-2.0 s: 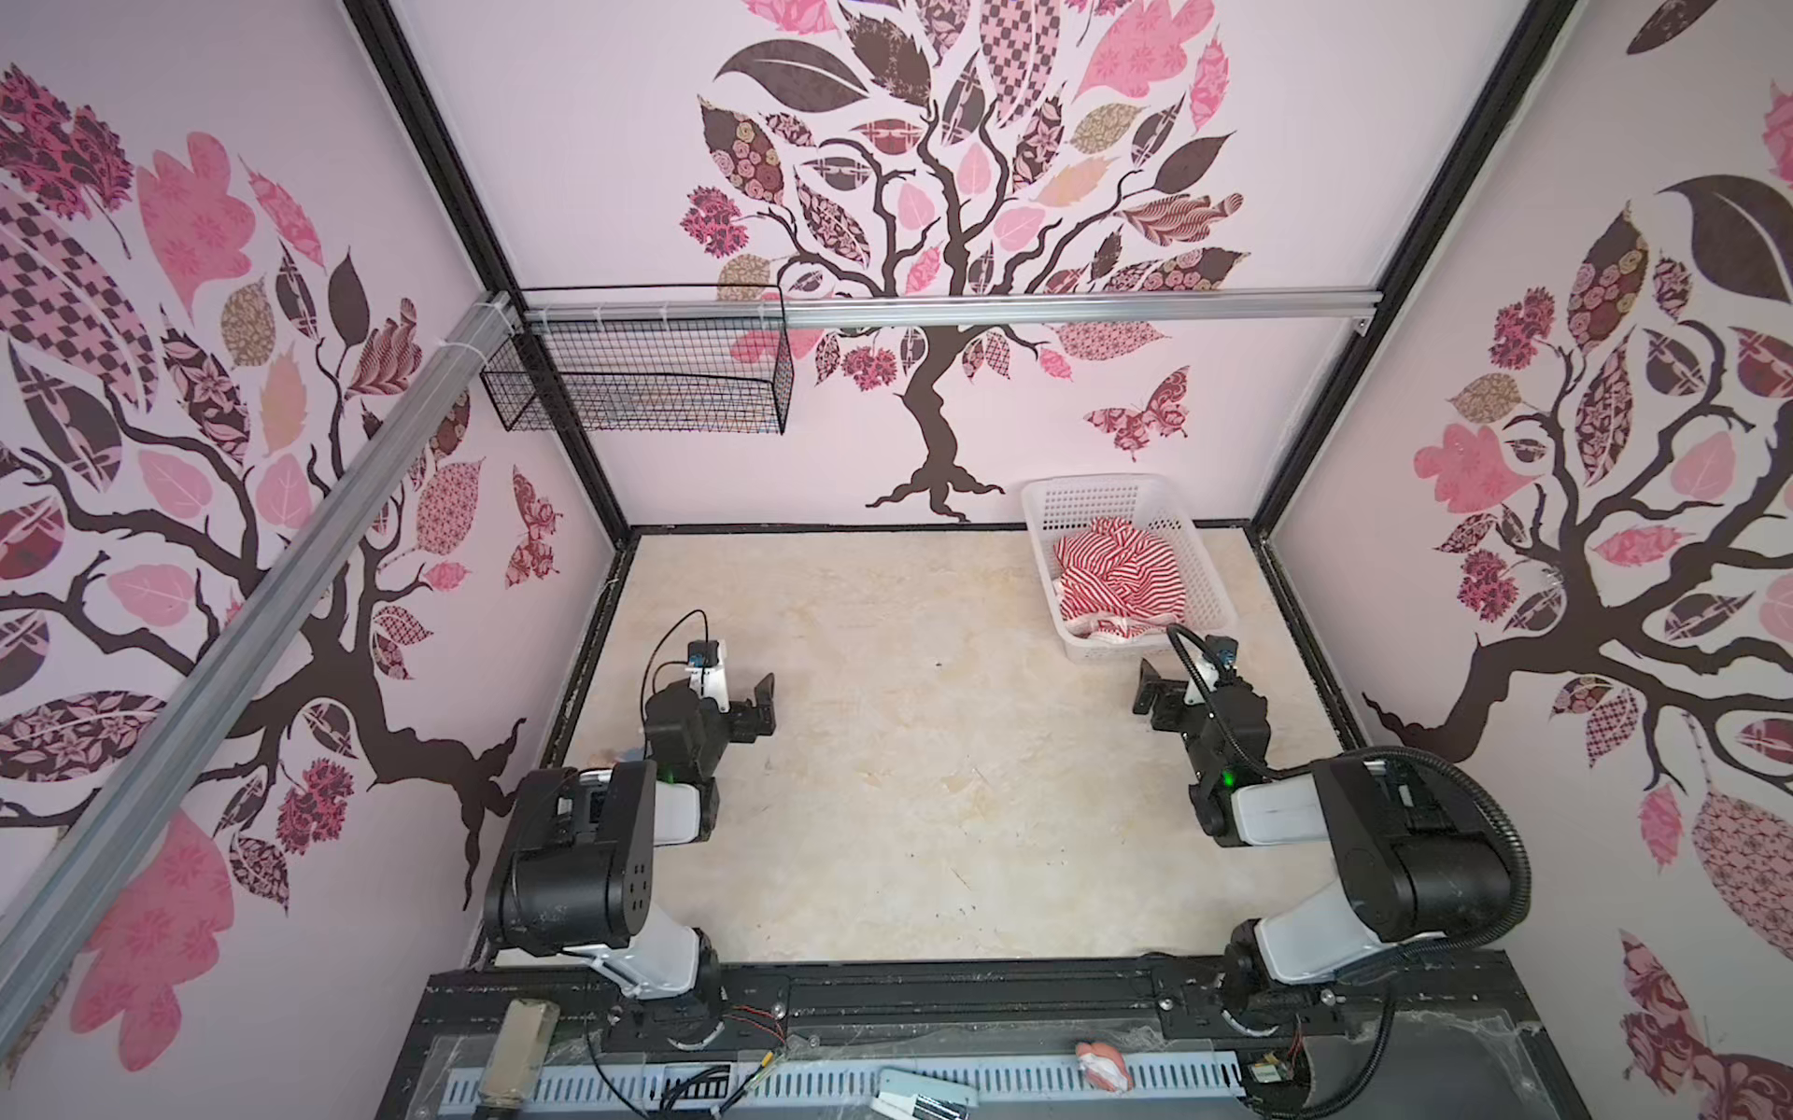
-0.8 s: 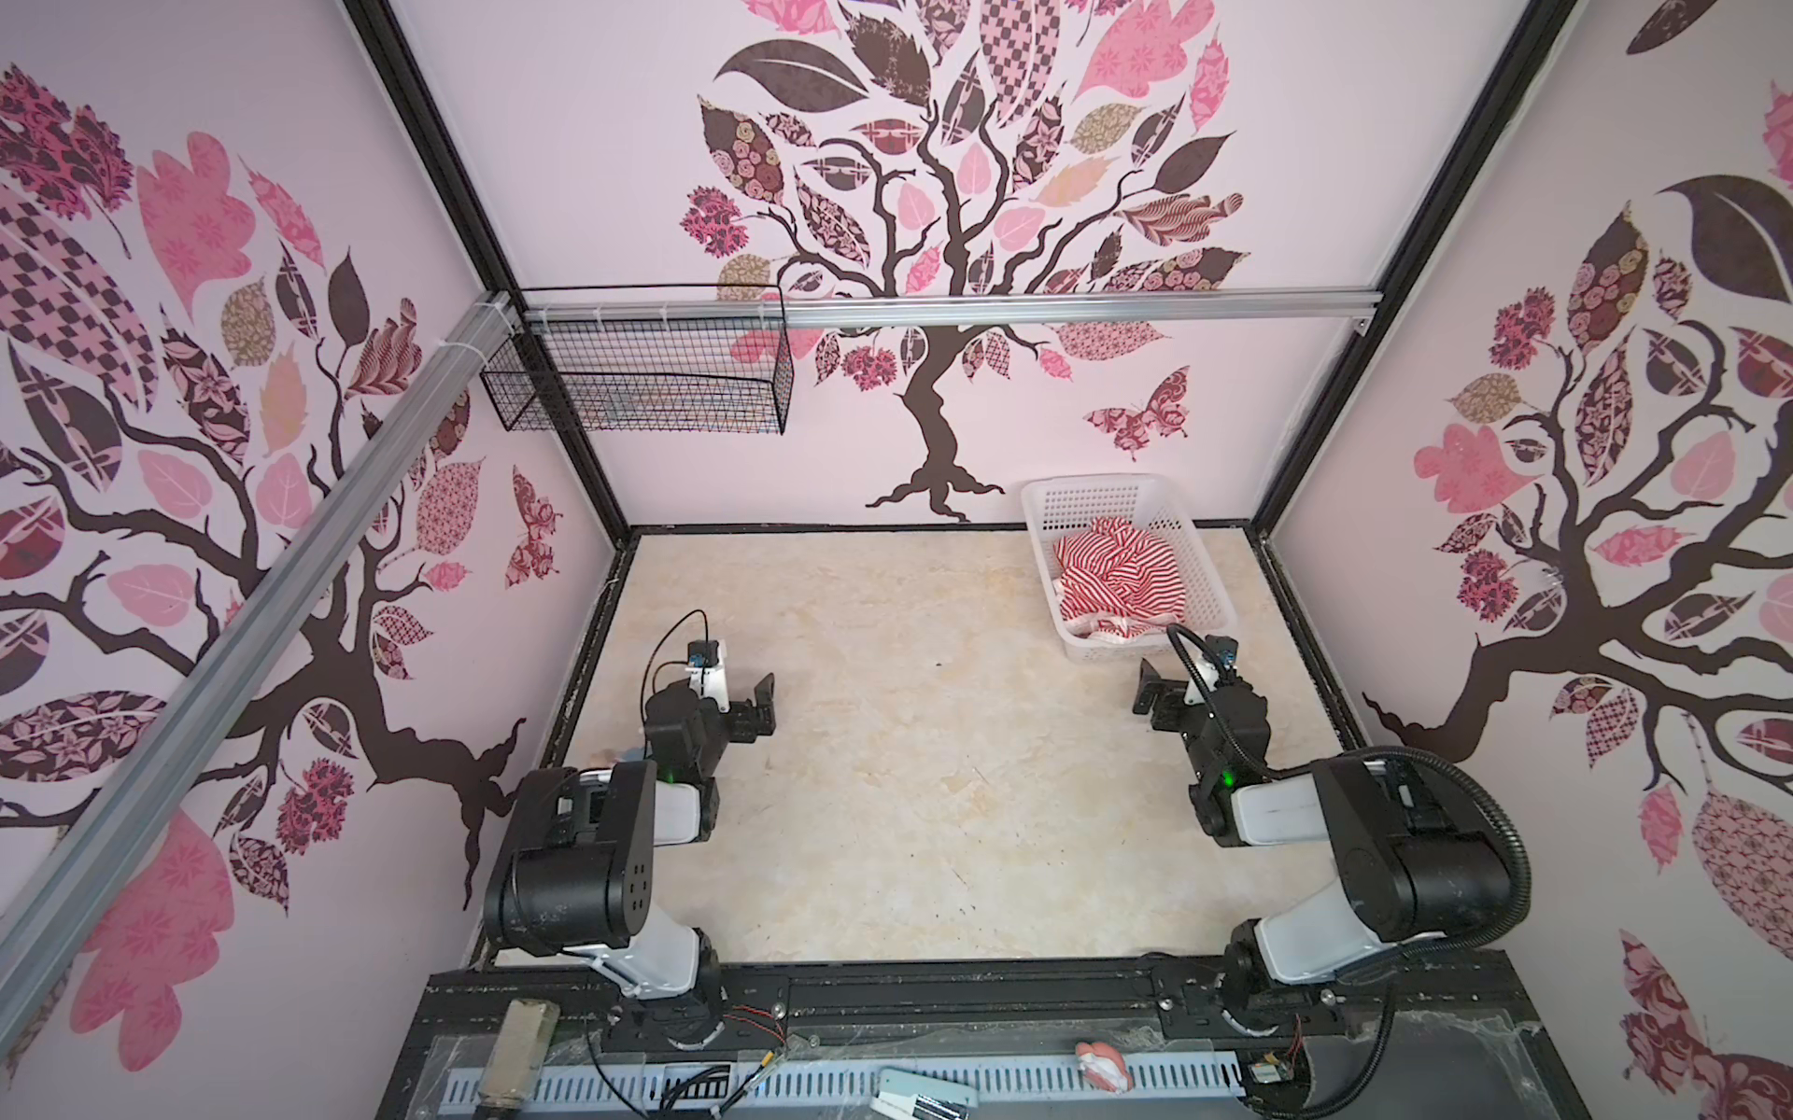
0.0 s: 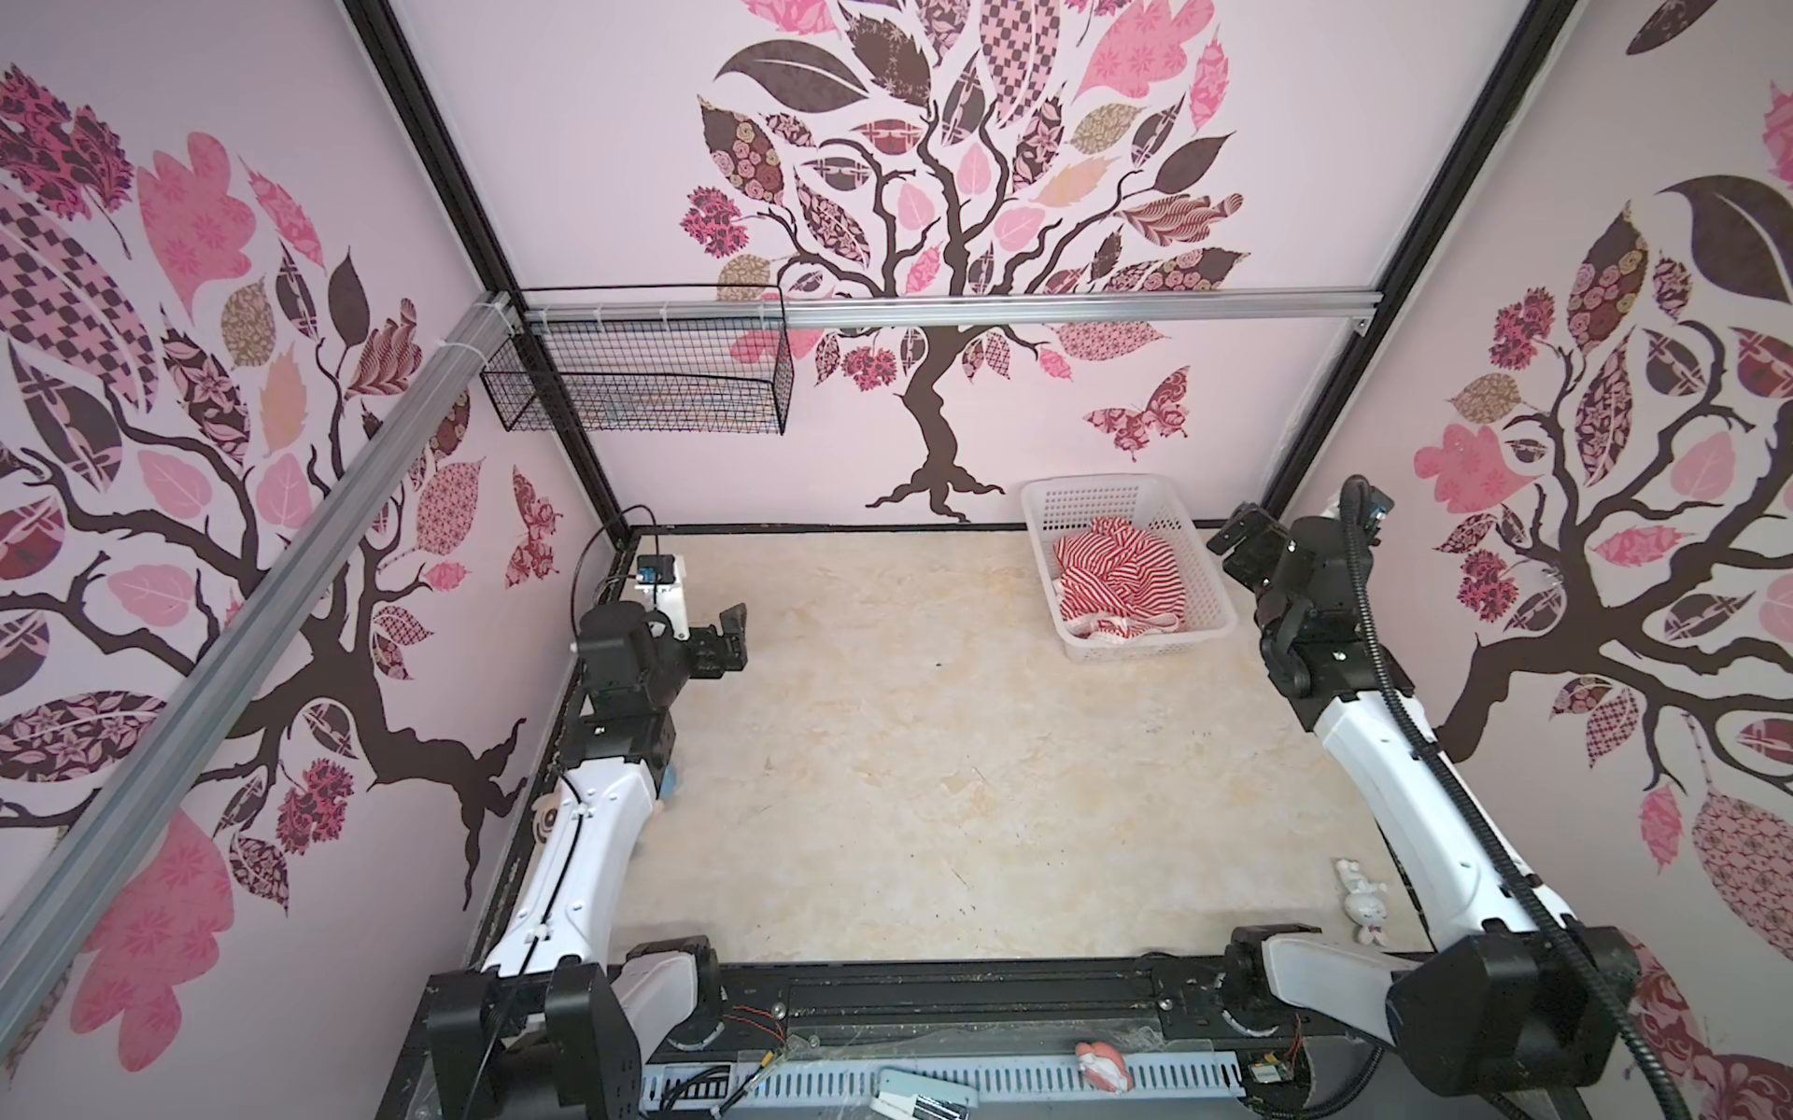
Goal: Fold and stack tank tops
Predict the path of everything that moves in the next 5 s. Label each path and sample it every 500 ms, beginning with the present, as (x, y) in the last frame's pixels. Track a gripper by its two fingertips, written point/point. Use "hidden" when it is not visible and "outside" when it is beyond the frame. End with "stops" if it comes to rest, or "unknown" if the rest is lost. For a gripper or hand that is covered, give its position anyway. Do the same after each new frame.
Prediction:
red and white striped tank top: (1118, 577) (1118, 577) (1118, 577) (1118, 577) (1118, 577) (1118, 577) (1118, 577) (1121, 580) (1089, 573) (1057, 566) (961, 566)
robot's left gripper: (671, 608)/(744, 608) (710, 685)/(771, 693) (718, 715)/(777, 723) stops
robot's right gripper: (1237, 508)/(1300, 553) (1123, 593)/(1185, 616) (1097, 615)/(1146, 623) (1127, 547)/(1131, 548) (1113, 511)/(1158, 522) (1101, 620)/(1146, 627) (1110, 608)/(1130, 611) (1117, 560)/(1118, 560) (1176, 325)/(1177, 326) (1085, 337)/(1085, 337) (936, 404)/(936, 403)

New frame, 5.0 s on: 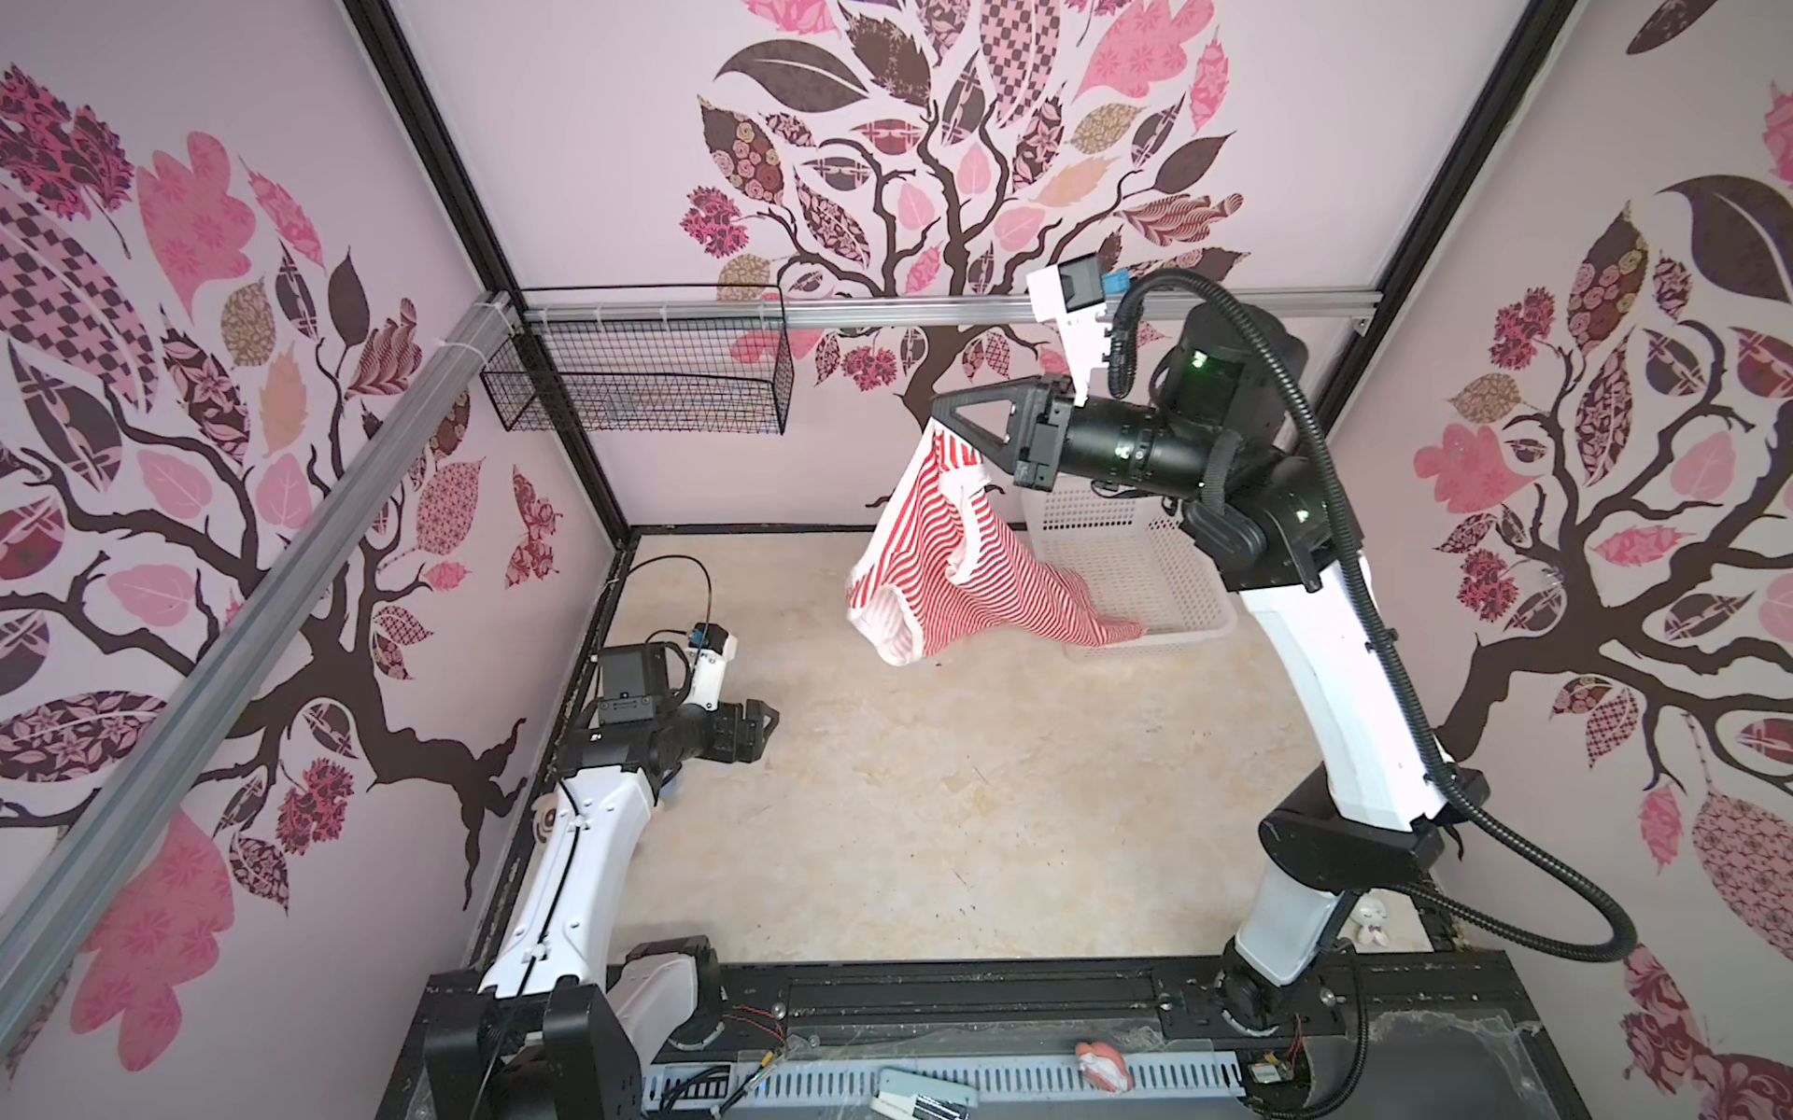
red and white striped tank top: (961, 566) (950, 692) (940, 793) (933, 732) (930, 708) (930, 708) (930, 708) (930, 708) (896, 699) (793, 680) (883, 798)
robot's left gripper: (720, 710)/(776, 718) (714, 704)/(771, 711) (714, 701)/(771, 708) (721, 706)/(777, 716) (745, 726)/(800, 752) (744, 740)/(799, 765) (743, 738)/(798, 763) (739, 733)/(795, 757) (729, 718)/(789, 737) (710, 706)/(772, 719) (731, 735)/(787, 762)
robot's right gripper: (936, 404)/(936, 403) (1135, 363)/(1134, 361) (888, 505)/(888, 505) (928, 454)/(961, 476) (953, 727)/(1000, 729) (944, 804)/(975, 802) (935, 825)/(971, 821) (945, 834)/(954, 833) (865, 698)/(867, 698) (836, 553)/(837, 553) (1002, 788)/(1007, 789)

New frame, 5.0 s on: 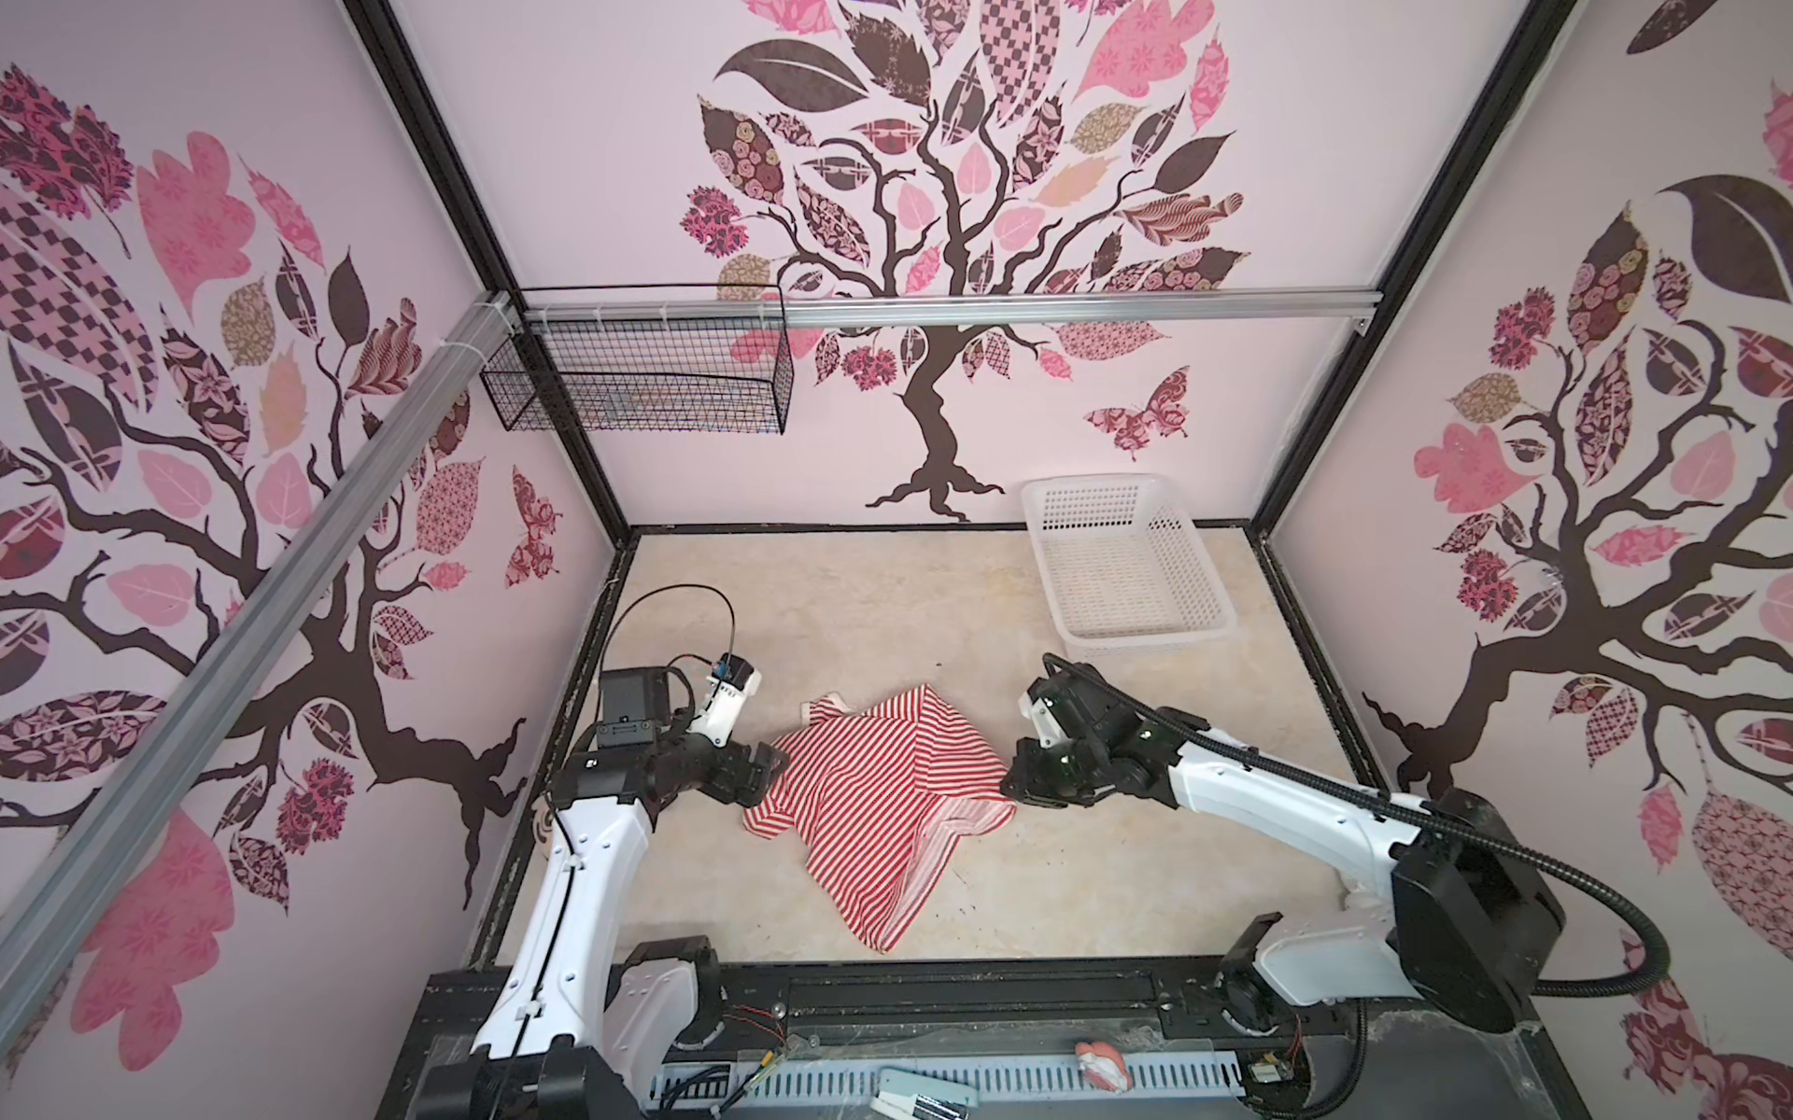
robot's left gripper: (731, 735)/(787, 762) (821, 819)/(847, 886) (859, 844)/(871, 921) (850, 830)/(866, 910) (842, 820)/(863, 896) (842, 820)/(864, 896) (852, 822)/(872, 901) (881, 838)/(892, 917) (879, 882)/(879, 962) (870, 902)/(868, 963) (874, 889)/(875, 923)
robot's right gripper: (1002, 788)/(1007, 789) (1003, 768)/(1041, 773) (924, 762)/(956, 759) (915, 796)/(946, 789) (921, 777)/(944, 772) (929, 788)/(932, 787) (953, 734)/(954, 734) (1044, 743)/(1045, 743) (1047, 727)/(1048, 727) stops

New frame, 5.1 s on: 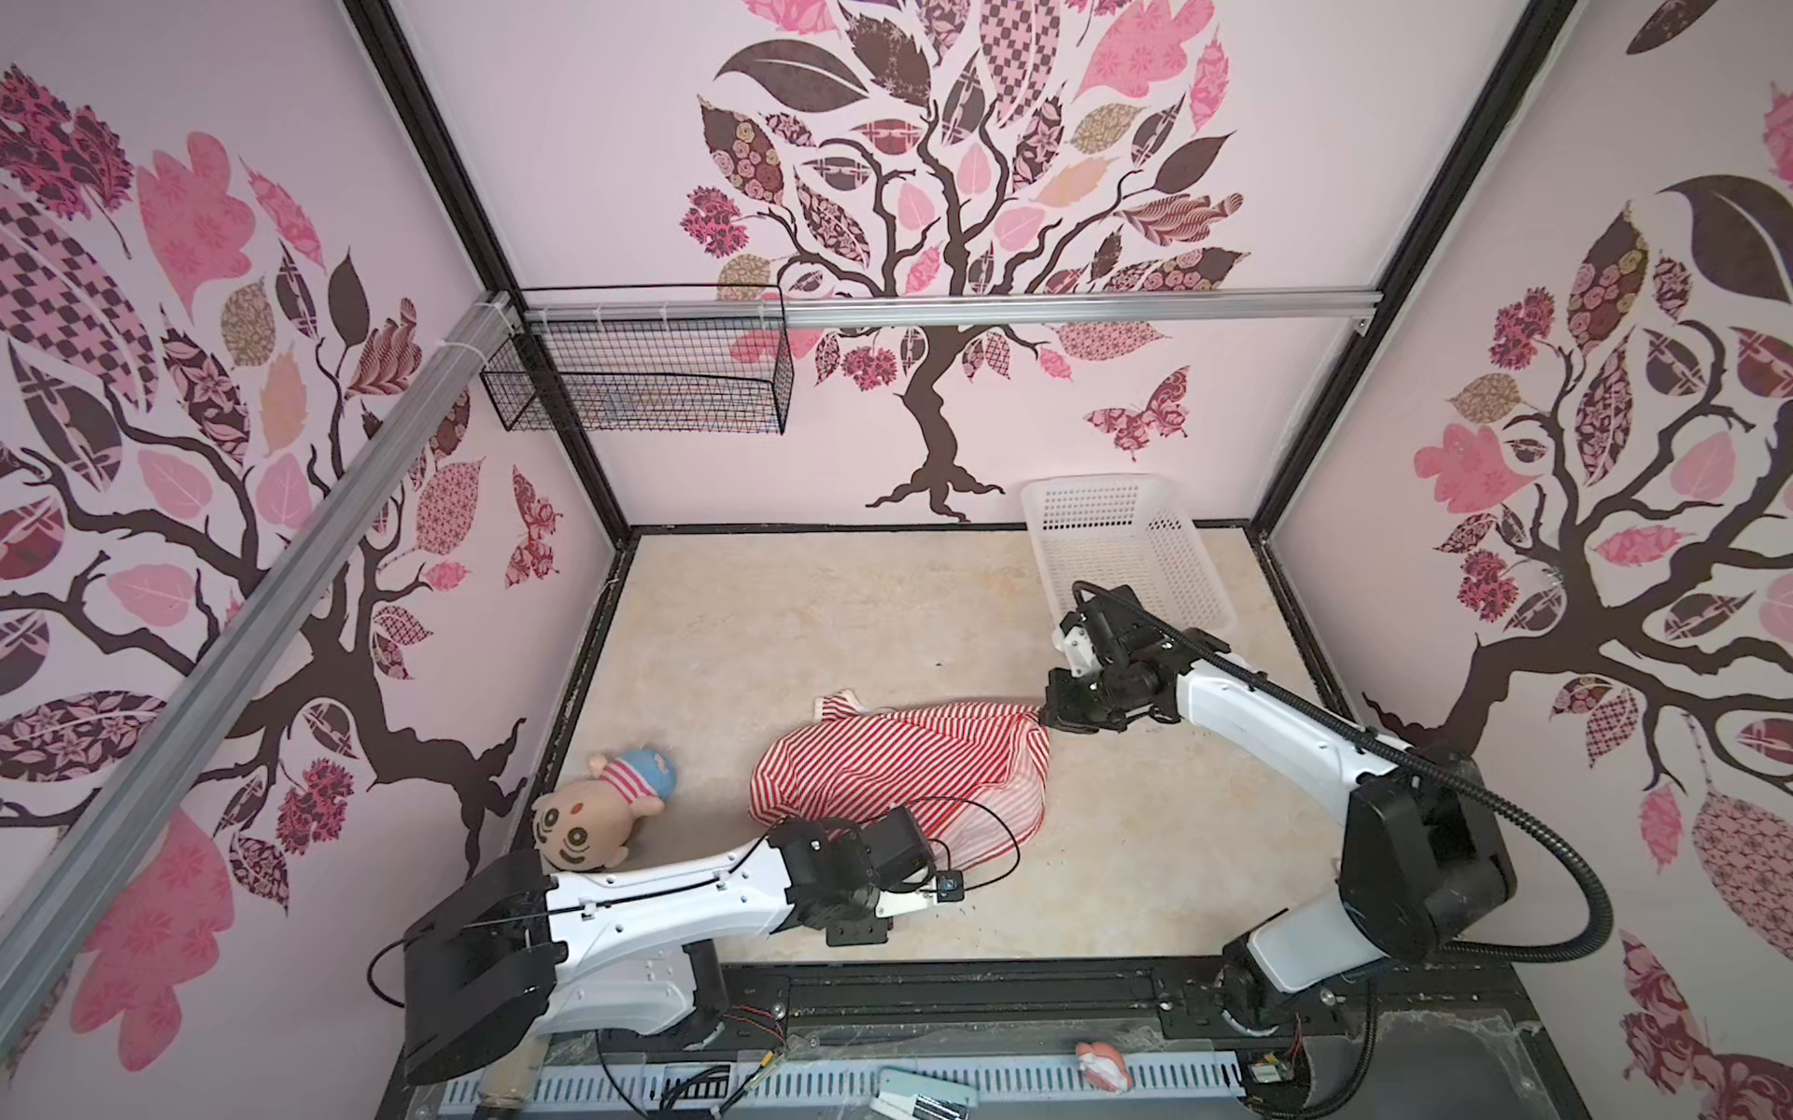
red and white striped tank top: (905, 787) (920, 743) (942, 592) (948, 571) (908, 570) (881, 526) (886, 601) (891, 668) stops
robot's left gripper: (876, 884)/(877, 913) (853, 813)/(854, 816) (786, 560)/(789, 562) (722, 424)/(726, 426) (726, 394)/(729, 395) (700, 379)/(703, 380) (760, 666)/(762, 667) (785, 765)/(797, 784) (757, 770)/(788, 823) (749, 780)/(778, 830) (744, 781)/(773, 829)
robot's right gripper: (1041, 719)/(1042, 719) (1047, 666)/(1047, 667) (1094, 461)/(1094, 461) (1164, 407)/(1164, 407) (1006, 404)/(1007, 405) (1033, 390)/(1033, 390) (1018, 643)/(1018, 644) (1036, 752)/(1037, 752) (1044, 757)/(1069, 766) (1027, 781)/(1054, 789) (1030, 765)/(1047, 769)

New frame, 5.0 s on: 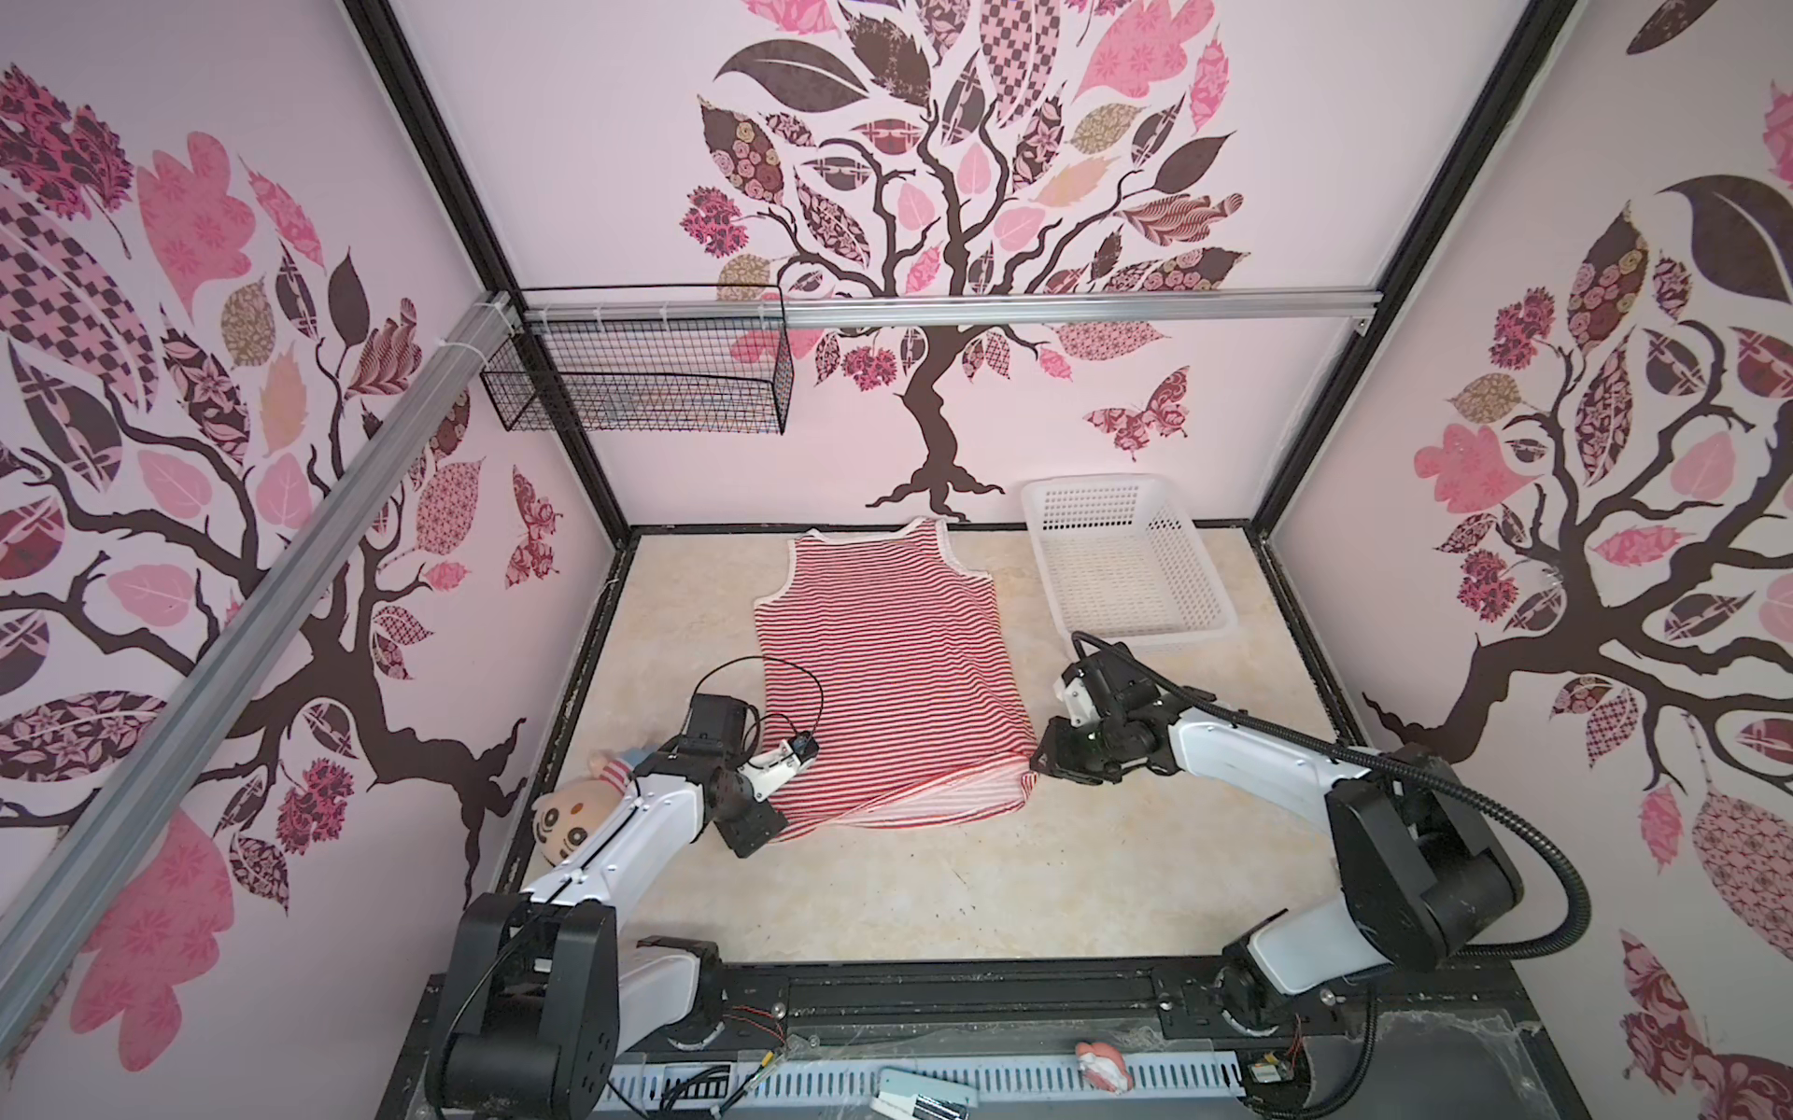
robot's left gripper: (744, 781)/(773, 829) (742, 784)/(772, 832) (740, 791)/(767, 837) (741, 758)/(776, 800) (738, 774)/(767, 822) (738, 739)/(772, 787) (756, 779)/(783, 827) (779, 821)/(792, 880) (793, 719)/(820, 770) (795, 590)/(832, 621) (784, 587)/(820, 617)
robot's right gripper: (1030, 765)/(1047, 769) (1055, 767)/(1056, 767) (1070, 798)/(1091, 801) (1042, 784)/(1068, 790) (1044, 789)/(1072, 794) (1009, 728)/(1038, 736) (987, 793)/(1017, 799) (1033, 760)/(1068, 767) (978, 731)/(1015, 732) (973, 767)/(1012, 768) (1002, 774)/(1041, 777)

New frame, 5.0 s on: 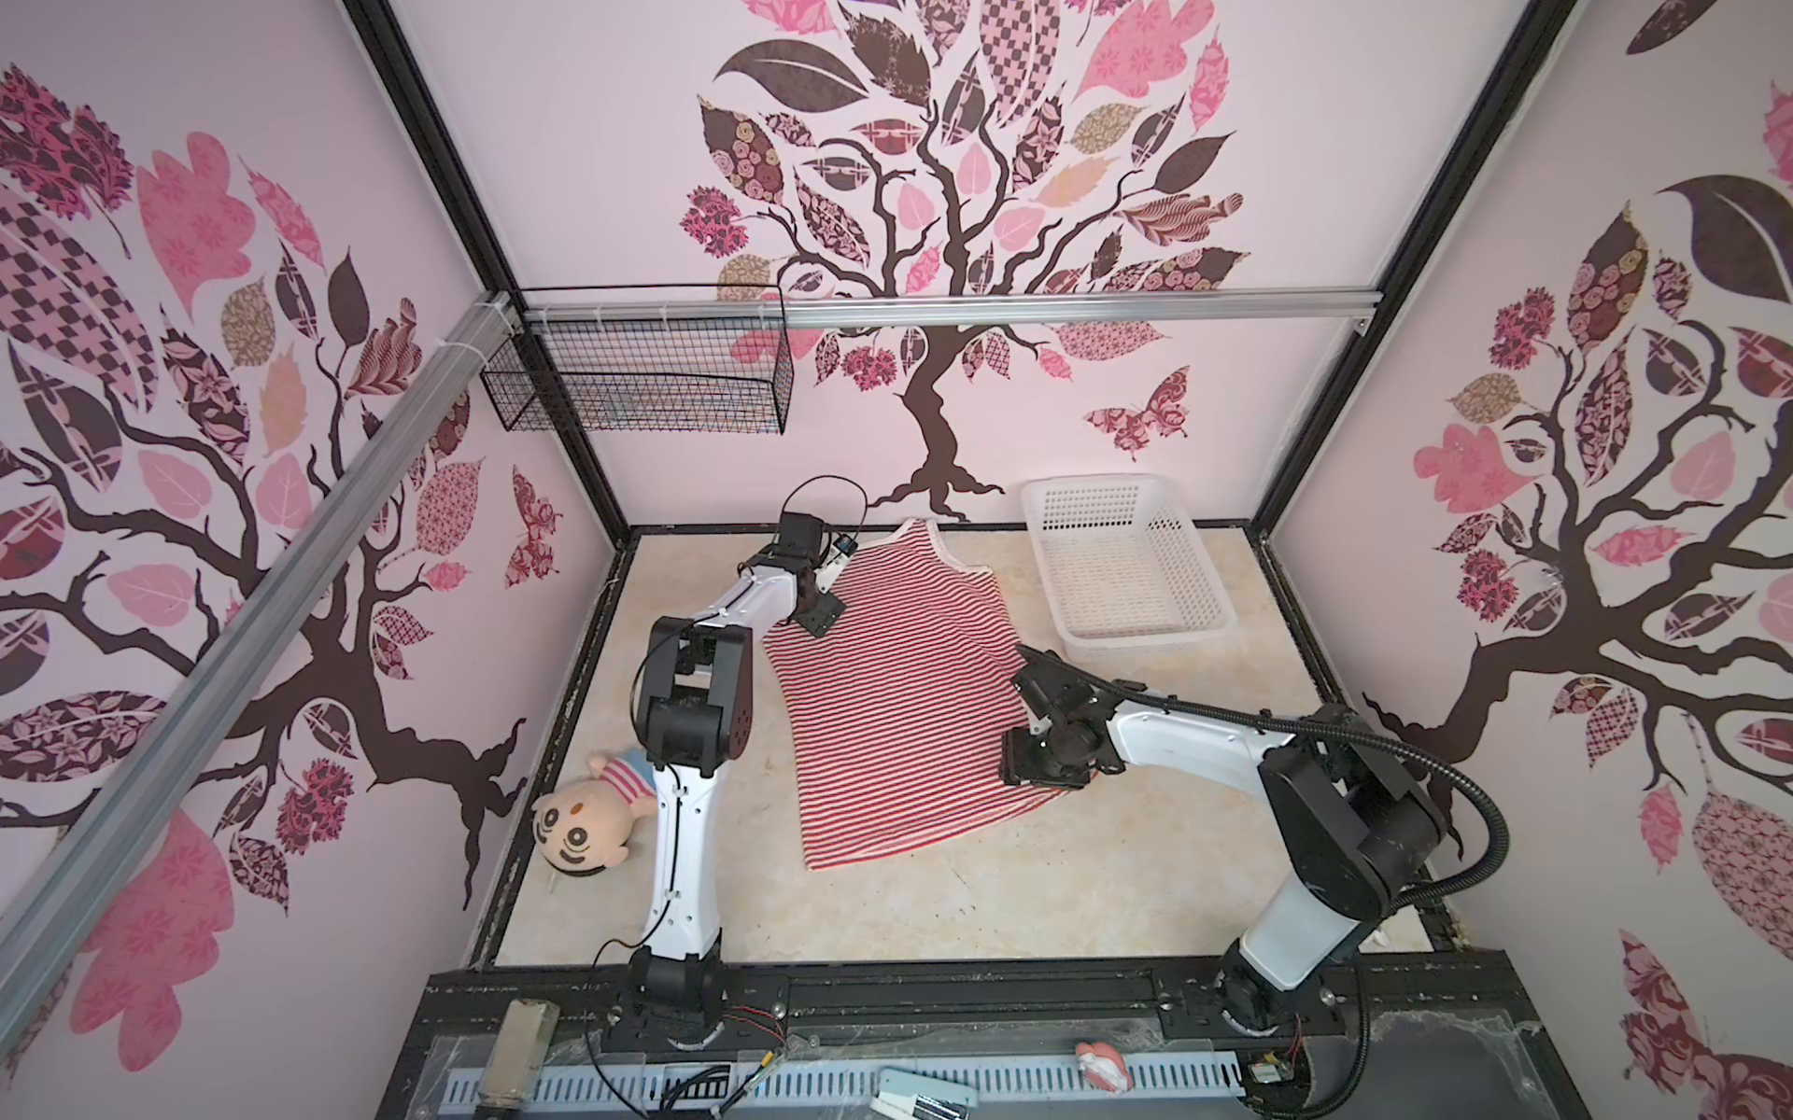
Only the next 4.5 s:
red and white striped tank top: (913, 700) (884, 723) stops
robot's left gripper: (784, 587)/(820, 617) (728, 666)/(765, 700) (719, 716)/(763, 751) (722, 692)/(768, 720) (712, 681)/(763, 704) (742, 712)/(786, 741) (790, 747)/(820, 794) (807, 737)/(840, 785) (724, 680)/(772, 710) (746, 628)/(792, 653)
robot's right gripper: (1002, 774)/(1041, 777) (988, 717)/(1025, 717) (990, 657)/(1026, 658) (994, 657)/(1032, 660) (1001, 646)/(1039, 650) (972, 661)/(1009, 662) (995, 628)/(1033, 626) (994, 626)/(1033, 625) (978, 689)/(1020, 686) (988, 704)/(1031, 702)

